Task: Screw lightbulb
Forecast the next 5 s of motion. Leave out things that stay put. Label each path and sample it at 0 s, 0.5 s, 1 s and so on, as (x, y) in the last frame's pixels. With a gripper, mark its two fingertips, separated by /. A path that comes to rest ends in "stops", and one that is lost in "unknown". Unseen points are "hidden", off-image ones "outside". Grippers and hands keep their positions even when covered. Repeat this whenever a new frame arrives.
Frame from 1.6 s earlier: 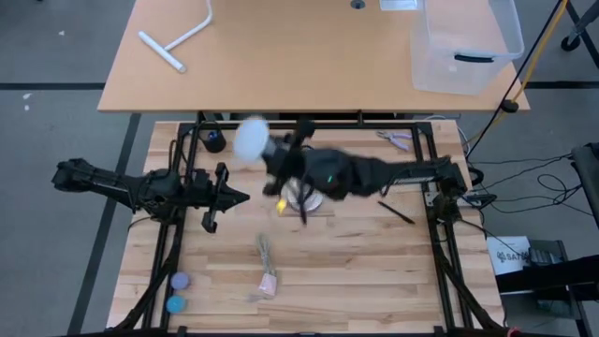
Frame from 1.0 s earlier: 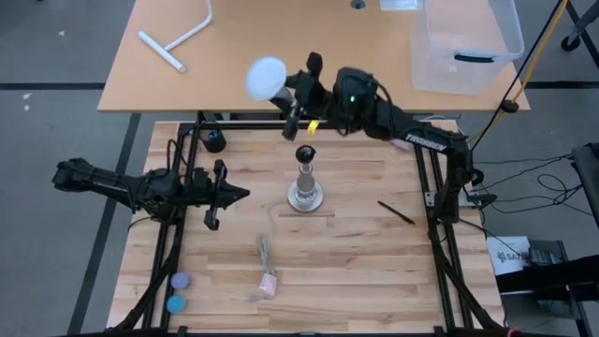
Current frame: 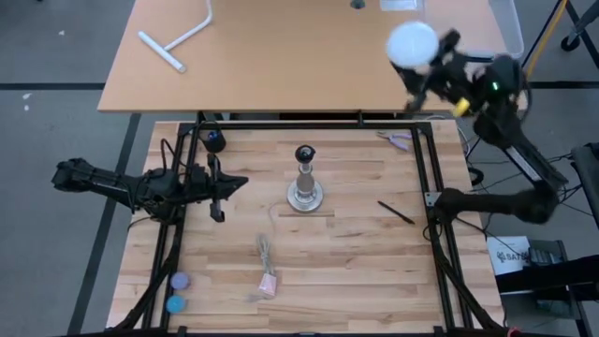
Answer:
white lightbulb: (413, 46) (378, 83) (345, 115) (316, 121) (312, 126) (307, 132) (305, 133) stops
robot's left gripper: (249, 181)/(249, 181) (254, 166)/(254, 166) (267, 145)/(267, 145) (276, 122)/(276, 122) (289, 115)/(289, 115) (290, 115)/(289, 115) (286, 114)/(286, 114) (294, 123)/(294, 123) (300, 122)/(300, 122) (303, 122)/(303, 122) (307, 125)/(307, 125)
robot's right gripper: (390, 61)/(396, 49) (372, 113)/(374, 103) (328, 126)/(327, 115) (302, 135)/(302, 125) (299, 141)/(298, 130) (295, 147)/(293, 136) stops

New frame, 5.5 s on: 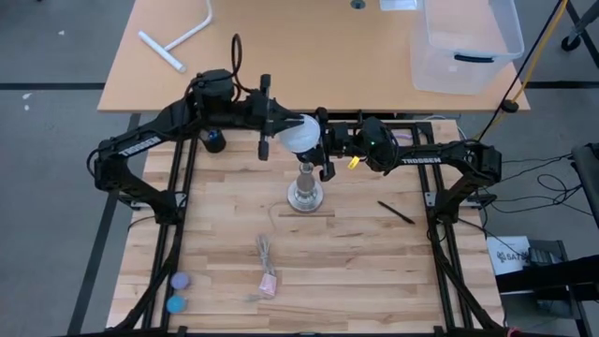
robot's left gripper: (301, 119)/(301, 123) (297, 120)/(297, 125) (297, 122)/(297, 127) (303, 122)/(304, 127) (304, 125)/(304, 130) (309, 127)/(309, 132) (310, 128)/(310, 133) (316, 128)/(316, 132) stops

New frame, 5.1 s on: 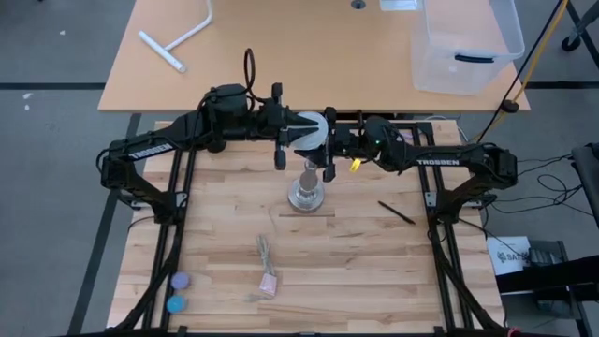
robot's left gripper: (319, 127)/(320, 132) (319, 126)/(320, 131) (320, 128)/(320, 132) (320, 128)/(320, 133) (319, 128)/(320, 133) (320, 130)/(320, 135) (318, 130)/(318, 135) (309, 125)/(310, 130) (310, 116)/(310, 122) (309, 118)/(310, 123) (306, 112)/(306, 117)
robot's right gripper: (294, 149)/(294, 134) (291, 151)/(292, 134) (293, 151)/(294, 134) (299, 150)/(300, 133) (305, 151)/(306, 134) (305, 149)/(306, 138) (305, 151)/(305, 139) (306, 152)/(306, 140) (308, 149)/(308, 139) stops

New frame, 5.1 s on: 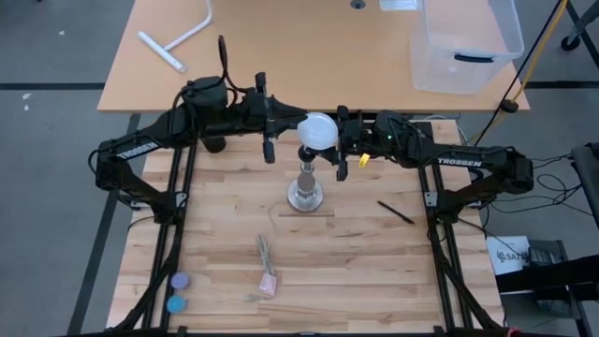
white lightbulb: (317, 132) (312, 131) (312, 131) (310, 131) (305, 130) (301, 131) (300, 132) (301, 133) (302, 133) stops
robot's left gripper: (304, 110)/(305, 115) (302, 114)/(303, 119) (303, 115)/(303, 120) (306, 117)/(307, 122) (301, 115)/(302, 120) (302, 120)/(303, 125) (302, 123)/(302, 127) (306, 126)/(306, 131) stops
robot's right gripper: (307, 146)/(307, 135) (302, 145)/(303, 134) (301, 146)/(302, 135) (301, 146)/(302, 136) (296, 145)/(297, 134) (293, 148)/(294, 137) (294, 152)/(294, 140) (294, 159)/(294, 142) (309, 157)/(309, 139) (322, 158)/(322, 142) (322, 158)/(322, 144)

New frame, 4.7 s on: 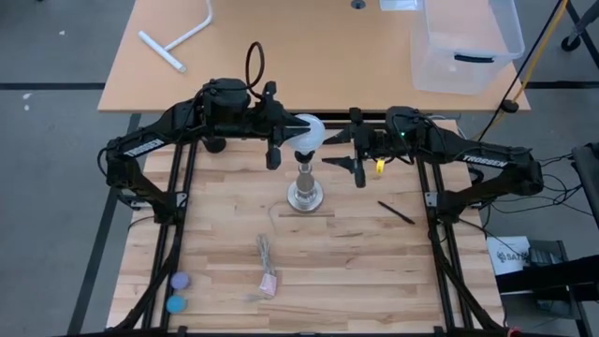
robot's left gripper: (309, 126)/(309, 131) (310, 125)/(311, 129) (309, 122)/(310, 127) (307, 123)/(308, 127) (304, 123)/(305, 128) (305, 123)/(306, 127) (307, 122)/(307, 126) (307, 117)/(308, 122) (307, 117)/(308, 121) (293, 117)/(295, 121) (287, 118)/(288, 122)

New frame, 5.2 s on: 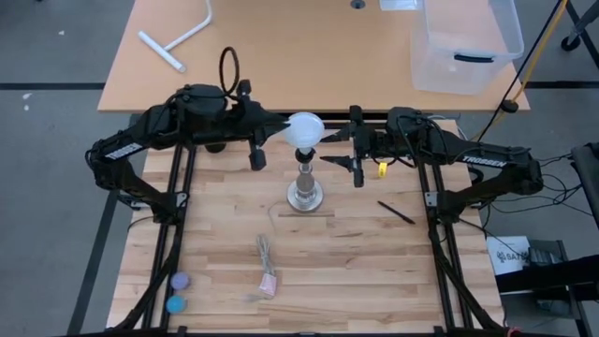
robot's left gripper: (286, 118)/(287, 123) (261, 109)/(262, 114) (265, 138)/(265, 138) (277, 144)/(277, 144) (277, 145)/(277, 145) (275, 135)/(275, 135) (282, 140)/(282, 140) stops
robot's right gripper: (320, 156)/(320, 141) (322, 160)/(321, 145) (324, 148)/(324, 148) (322, 129)/(322, 129) (340, 116)/(340, 116) (340, 126)/(340, 126) (342, 120)/(342, 120) (327, 116)/(327, 116) (324, 113)/(324, 113) (320, 111)/(320, 111) (319, 114)/(319, 114)

